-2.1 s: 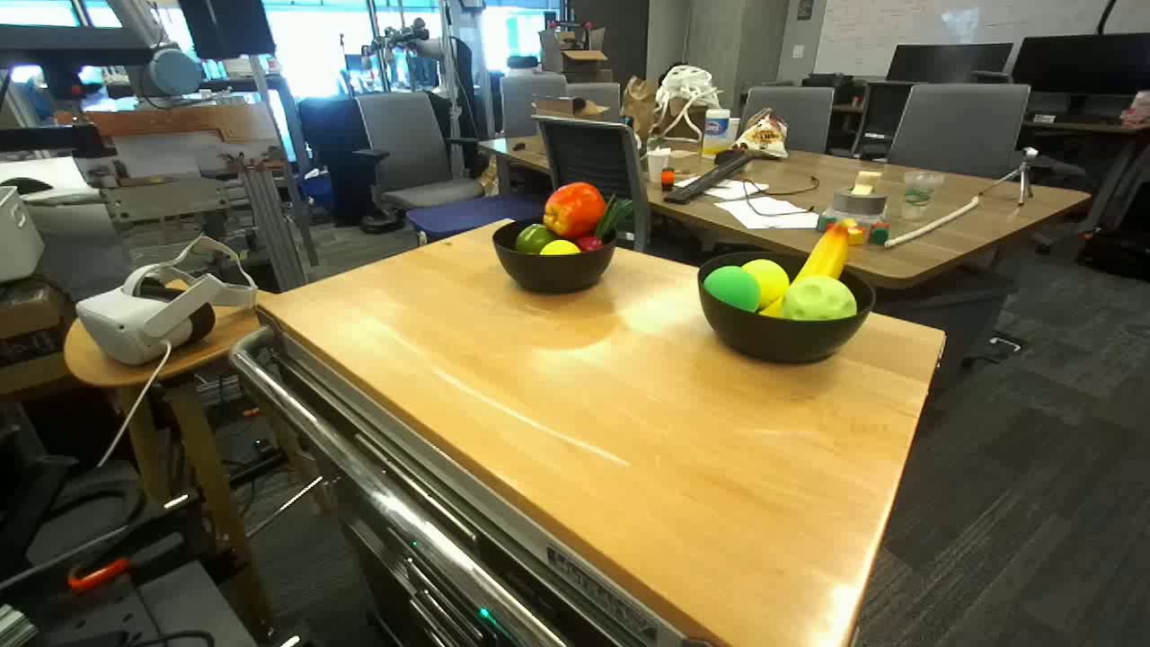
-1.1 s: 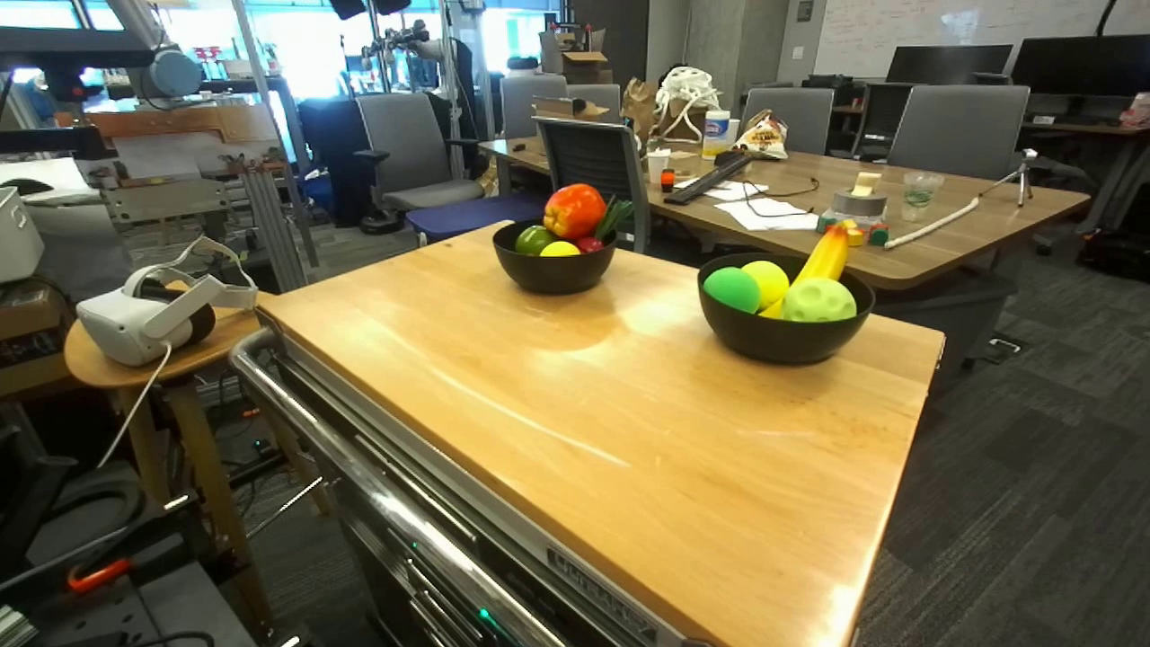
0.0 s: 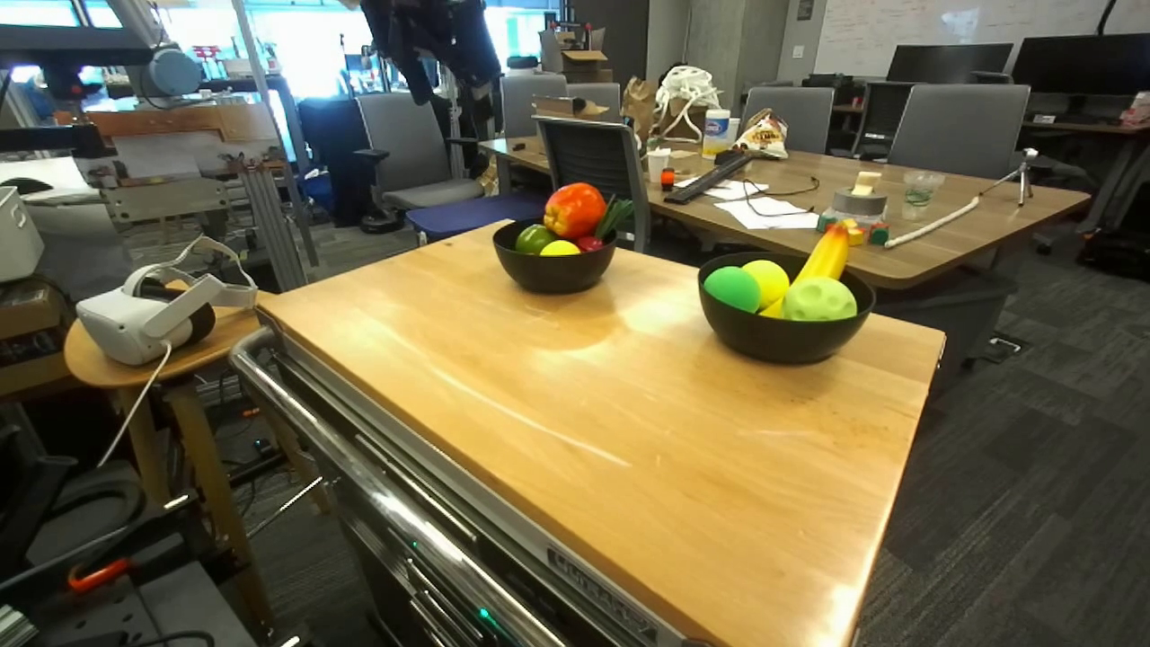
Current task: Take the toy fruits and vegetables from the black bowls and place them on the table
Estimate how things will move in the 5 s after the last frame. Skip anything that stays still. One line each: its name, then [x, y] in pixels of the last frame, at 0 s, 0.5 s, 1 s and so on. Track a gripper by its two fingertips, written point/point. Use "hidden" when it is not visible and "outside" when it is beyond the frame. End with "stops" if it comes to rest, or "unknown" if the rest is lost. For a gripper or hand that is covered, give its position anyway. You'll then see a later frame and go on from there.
red toy apple: [573, 210] [573, 210] [573, 210] [573, 210] [573, 210] [574, 208] [575, 205] [590, 201] [607, 282] [609, 331] [595, 355]
gripper: [483, 120]/[428, 104] [544, 147]/[476, 130] [568, 153]/[502, 141] [592, 176]/[531, 169] [603, 201]/[546, 194] [596, 213]/[551, 206] [602, 213]/[557, 204] [633, 127]/[578, 126] [632, 284]/[587, 260] [627, 345]/[588, 311] [631, 346]/[586, 308]

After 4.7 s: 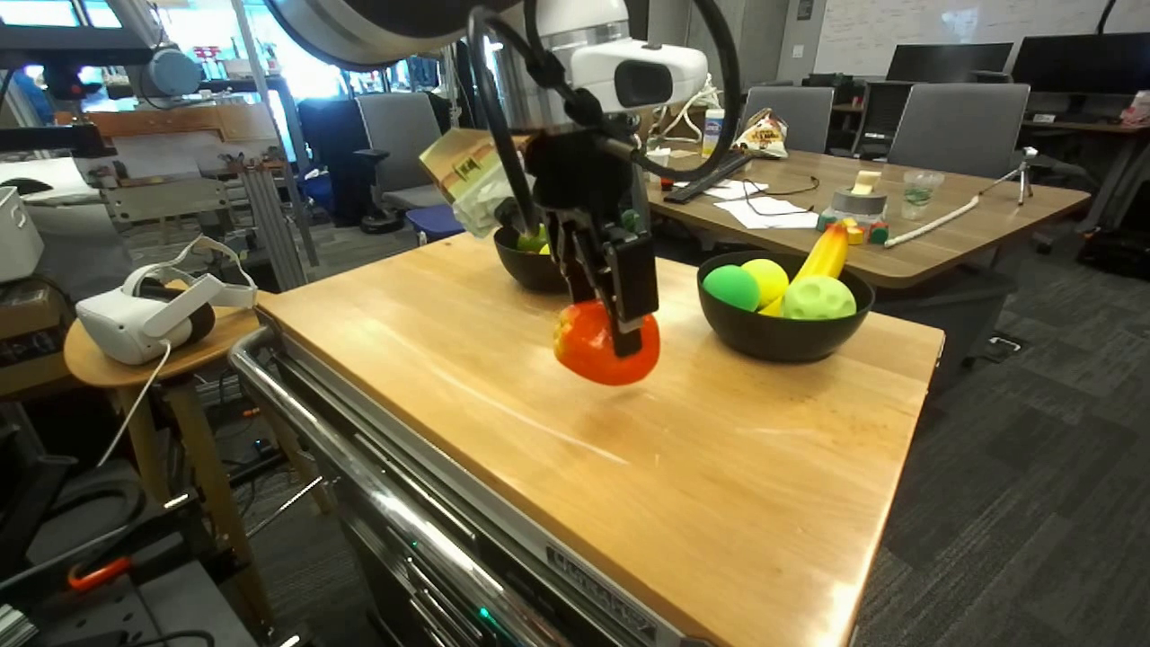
red toy apple: [607, 341] [584, 367] [575, 389] stops
green toy avocado: [541, 241] [541, 241] [541, 241] [541, 241] [541, 241] [541, 241] [541, 241] [541, 241] [562, 231] [578, 225] [579, 226]
black bowl: [555, 255] [555, 255] [555, 255] [555, 255] [555, 255] [555, 255] [555, 255] [555, 255] [569, 244] stops
gripper: [628, 352]/[587, 316] [633, 332]/[585, 295] [621, 123]/[566, 115] [618, 141]/[564, 130] [639, 183]/[585, 172] [653, 237]/[606, 216] [644, 243]/[607, 211] [638, 249]/[606, 221] [625, 255]/[613, 246] [623, 245]/[620, 243] [617, 250]/[614, 248]

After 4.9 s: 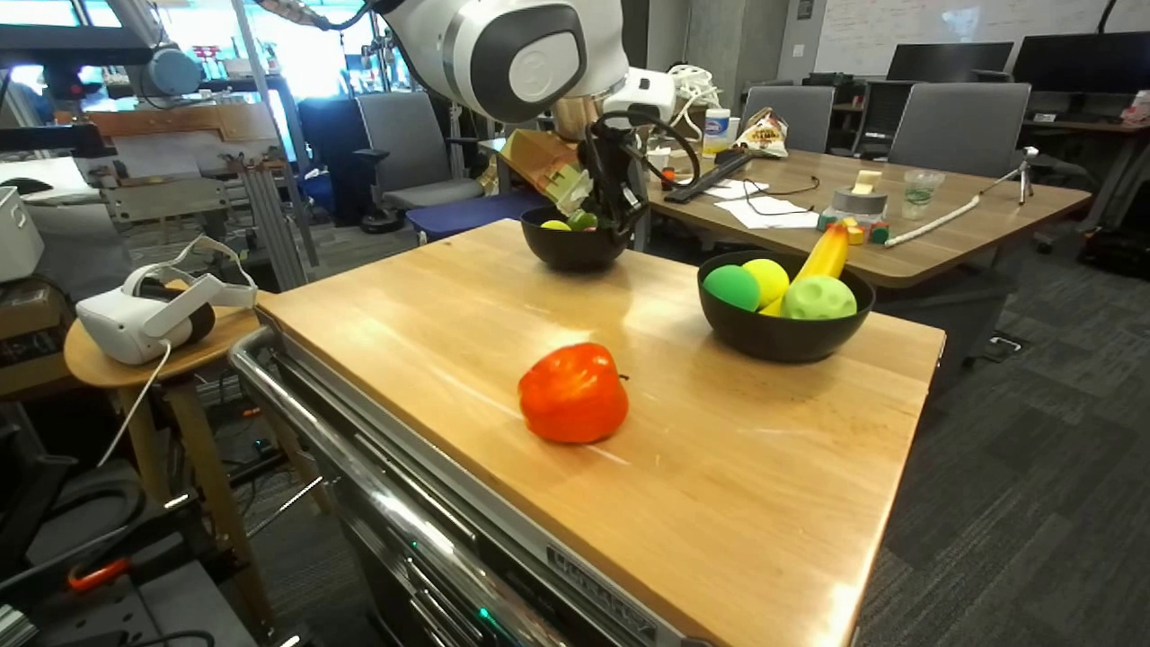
toy radish with green leaves: hidden [586, 241] [587, 241] [588, 241] [581, 227] [551, 174] [510, 169] [464, 187] [438, 215] [435, 243] [445, 247]
gripper: [619, 246]/[616, 244] [609, 265]/[602, 260] [620, 261]/[588, 237] [607, 248]/[574, 222] [588, 249]/[578, 241] [557, 179]/[555, 178] [476, 95]/[473, 94] [448, 145]/[445, 144] [429, 188]/[425, 186] [447, 189]/[419, 178] [528, 171]/[474, 161]

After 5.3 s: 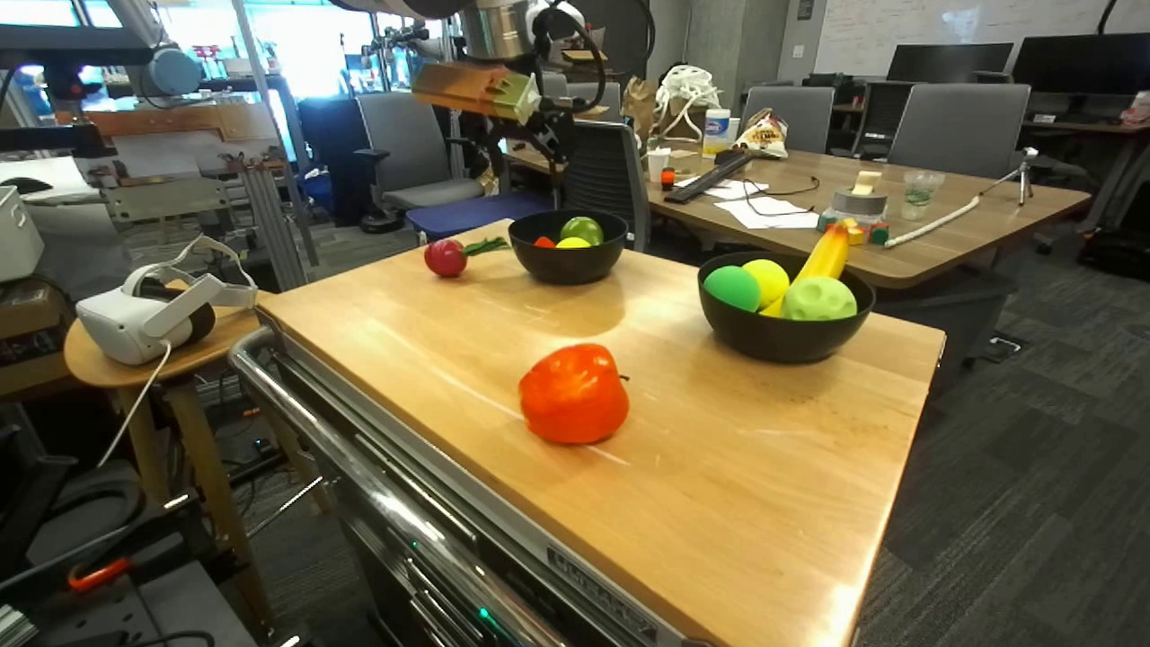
green toy avocado: [582, 235] [582, 235] [582, 235] [582, 235] [582, 231] [581, 207] [575, 178] [567, 254] [556, 295] [545, 327] [538, 338]
yellow toy lemon: [571, 252] [571, 252] [571, 252] [571, 252] [568, 252] [570, 250] [593, 242] stops
gripper: [557, 188]/[503, 178] [592, 218]/[540, 209] [603, 236]/[552, 229] [608, 245]/[559, 238] [602, 263]/[566, 257] [604, 217]/[568, 212] [599, 183]/[565, 175] [580, 293]/[556, 271] [564, 344]/[544, 316] [557, 346]/[535, 315] [580, 154]/[535, 155]

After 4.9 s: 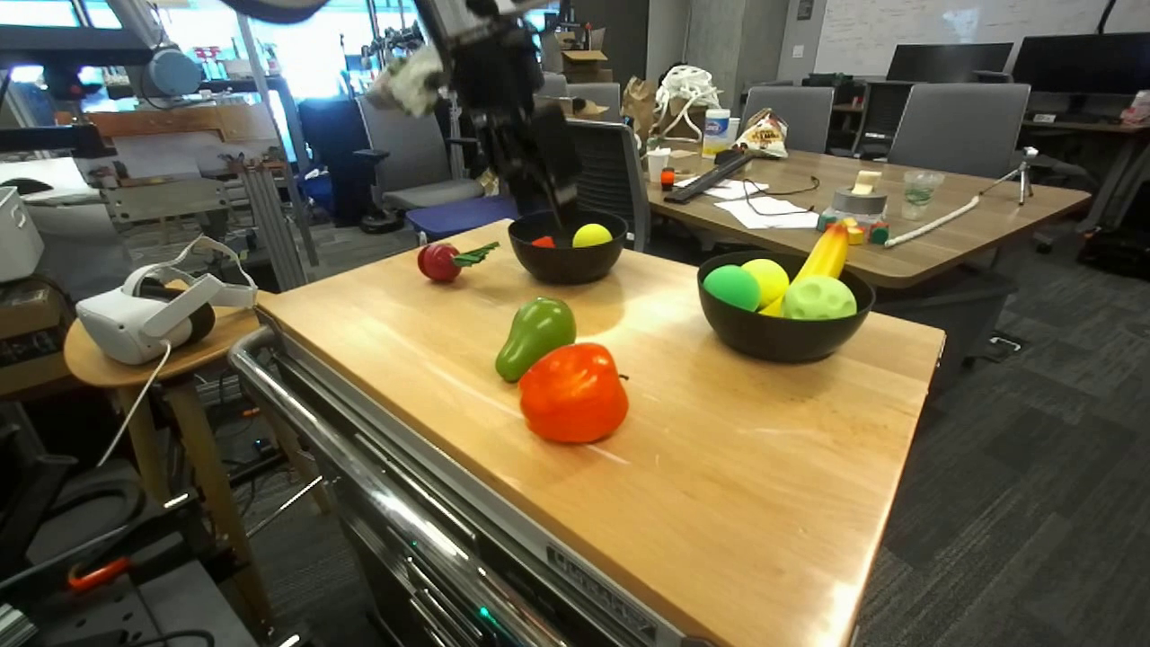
yellow toy lemon: [591, 241] [591, 241] [591, 241] [591, 240] [588, 239] [588, 240] [585, 236] [562, 234] [552, 235] [558, 238] [571, 244]
gripper: [572, 223]/[532, 214] [596, 125]/[548, 123] [593, 222]/[553, 204] [595, 243]/[555, 226] [589, 260]/[547, 244] [584, 269]/[554, 258] [581, 253]/[577, 251] [581, 179]/[575, 177] [590, 219]/[560, 208] [589, 254]/[547, 238] [573, 275]/[527, 259]

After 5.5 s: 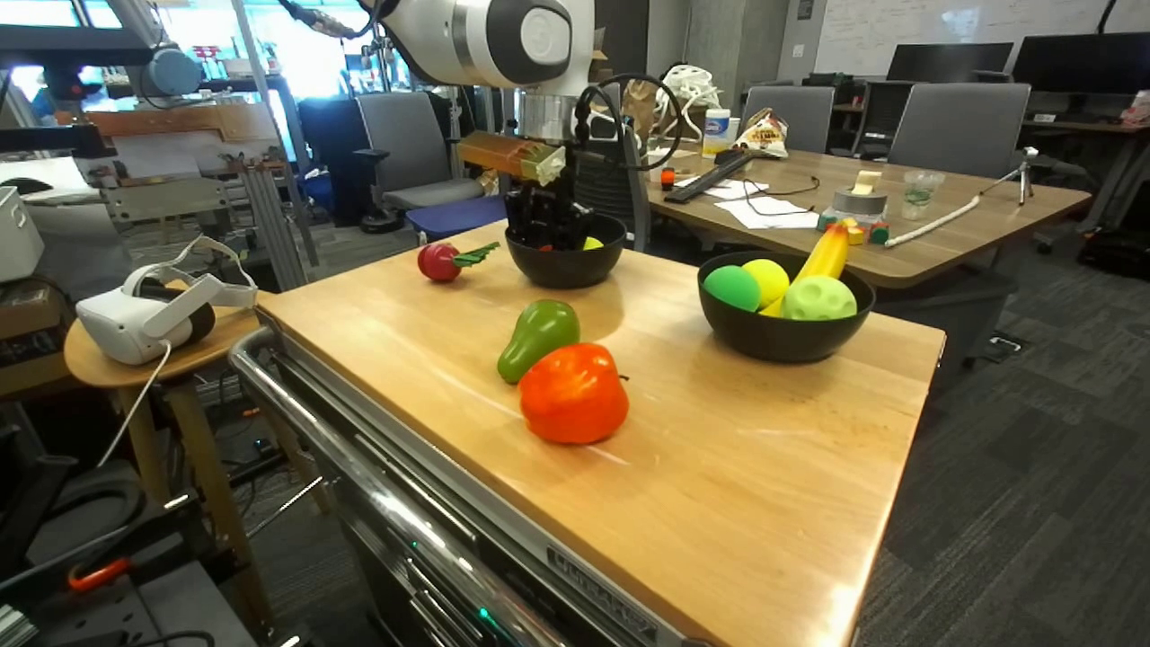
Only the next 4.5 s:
small red toy strawberry: [546, 253] [543, 213] [492, 155] [479, 210] [478, 235] stops
gripper: [558, 281]/[533, 273] [562, 227]/[538, 221] [510, 168]/[485, 164] [491, 227]/[467, 223] [498, 235]/[461, 228] [549, 180]/[499, 181] [638, 170]/[584, 172] [620, 199]/[568, 198] [605, 233]/[555, 228] [603, 257]/[553, 250]

